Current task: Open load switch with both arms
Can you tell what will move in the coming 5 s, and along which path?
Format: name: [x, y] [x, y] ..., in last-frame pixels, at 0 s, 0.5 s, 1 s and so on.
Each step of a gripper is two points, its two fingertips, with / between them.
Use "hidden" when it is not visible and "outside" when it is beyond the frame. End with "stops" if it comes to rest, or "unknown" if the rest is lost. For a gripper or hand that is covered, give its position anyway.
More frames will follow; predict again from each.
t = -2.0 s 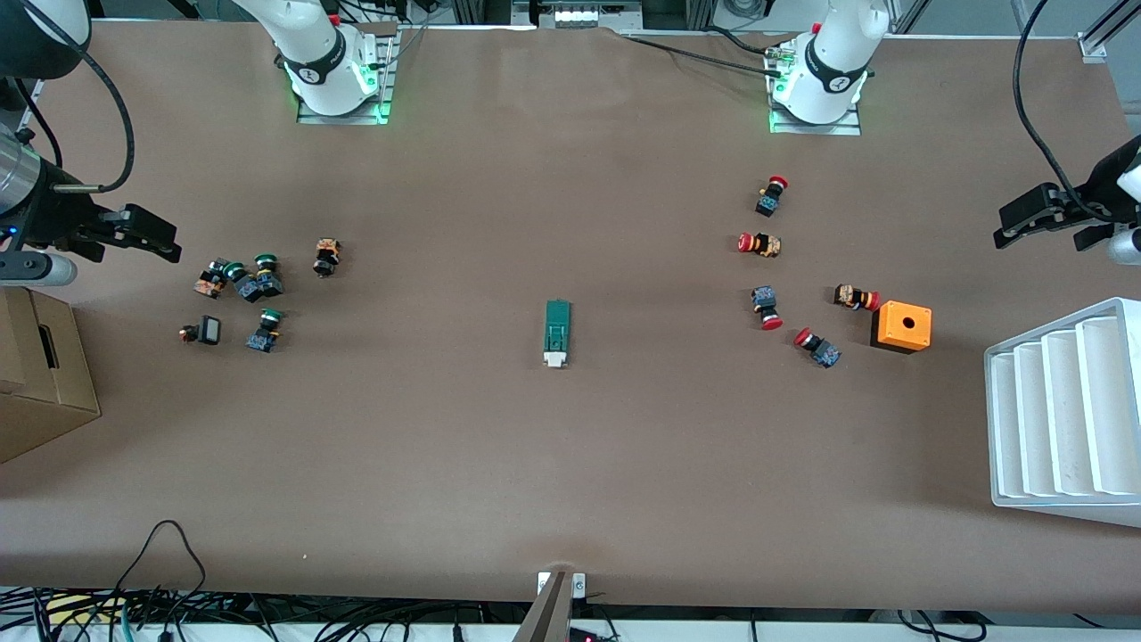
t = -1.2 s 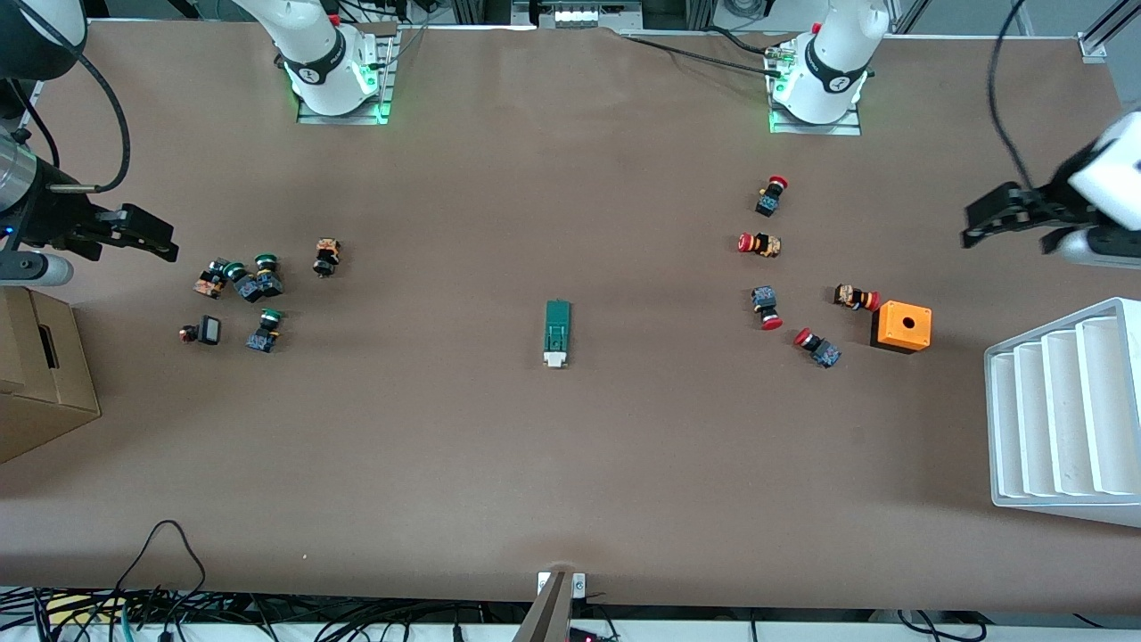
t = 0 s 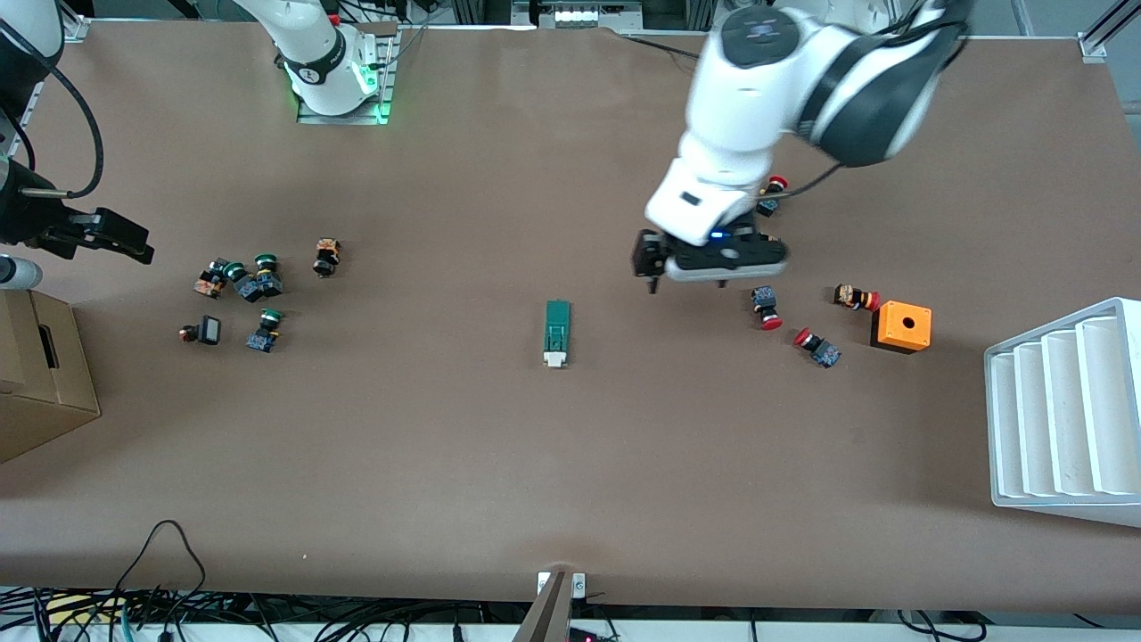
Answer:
robot's left gripper: [650, 288]/[714, 283] [592, 305]/[650, 297] [551, 312]/[603, 304] [538, 316]/[587, 314] [542, 318]/[588, 317] [533, 311]/[579, 311] [533, 319]/[579, 320] [539, 323]/[579, 324] [546, 327]/[569, 328] stops
robot's right gripper: [76, 253]/[147, 258] [44, 250]/[115, 260] [41, 257]/[112, 266] [101, 284]/[165, 295] [215, 342]/[268, 360] [347, 378]/[383, 414] [452, 372]/[473, 418] [522, 360]/[532, 408] [547, 355]/[555, 396] [554, 358]/[558, 385] [553, 350]/[556, 377]

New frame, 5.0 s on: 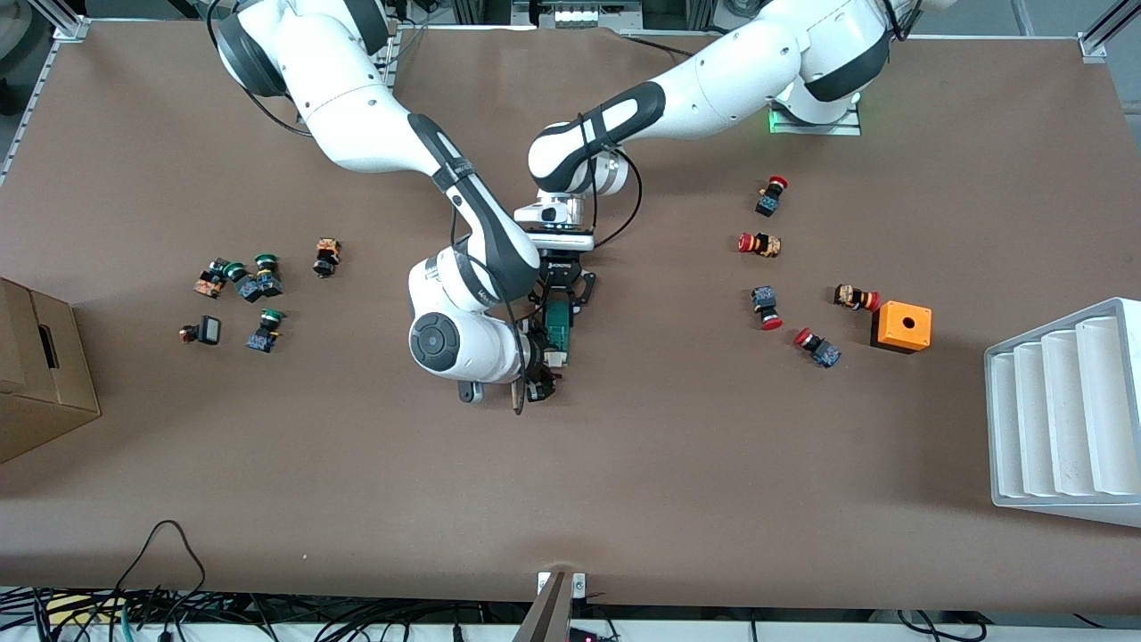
robot's right gripper: [553, 350]/[556, 377] [553, 346]/[556, 372] [556, 349]/[557, 367] [556, 347]/[557, 364] [560, 330]/[563, 348] [557, 324]/[560, 341] [555, 321]/[558, 338] [550, 310]/[553, 327] stops

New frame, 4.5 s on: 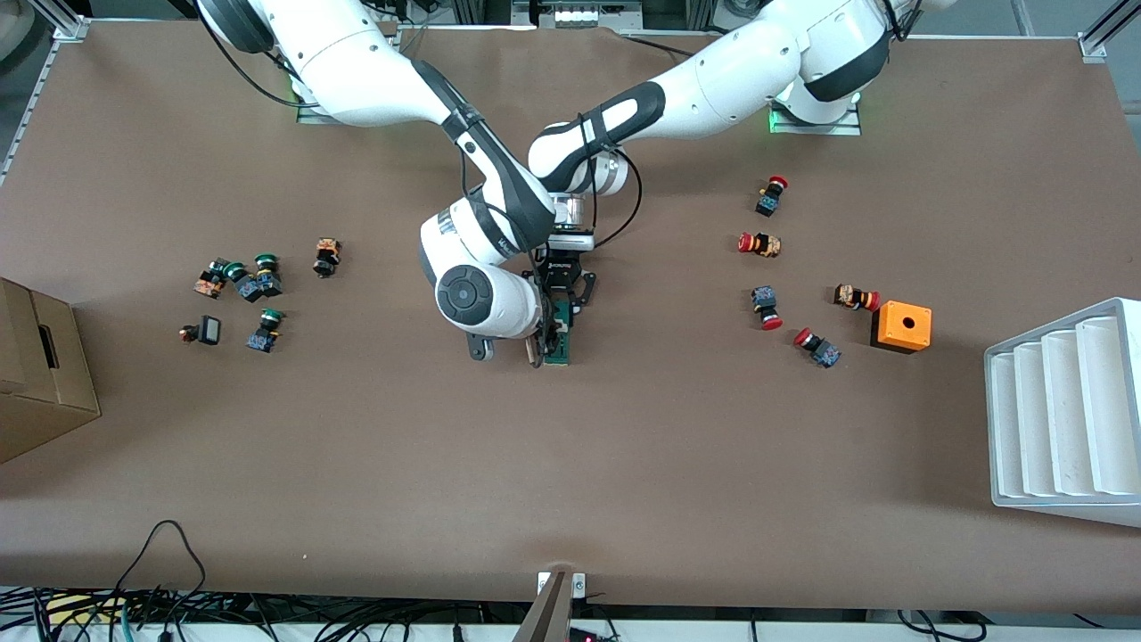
robot's left gripper: [546, 327]/[569, 328] [546, 327]/[569, 328] [546, 327]/[569, 328] [546, 327]/[569, 328] [546, 327]/[569, 328] [546, 327]/[569, 328] [545, 327]/[570, 328] [541, 333]/[587, 333] [525, 314]/[574, 313] [531, 301]/[585, 298] [535, 290]/[597, 285]
robot's right gripper: [553, 312]/[556, 326] [555, 309]/[558, 322] [557, 307]/[559, 319] [556, 310]/[558, 322] [556, 311]/[558, 322] [533, 310]/[539, 343] [422, 313]/[452, 357] [285, 291]/[336, 312] [158, 246]/[220, 242] [130, 245]/[195, 240] [123, 244]/[190, 239]

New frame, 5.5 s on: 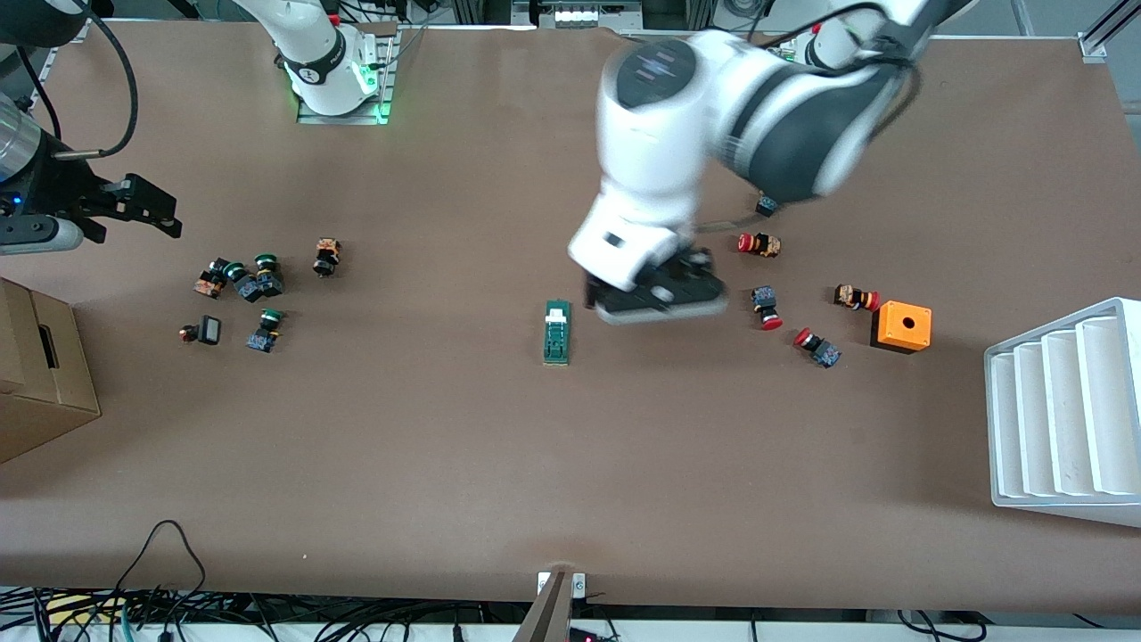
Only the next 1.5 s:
robot's left gripper: [610, 316]/[678, 308] [745, 337]/[814, 331] [834, 304]/[904, 293] [942, 264]/[1011, 258]

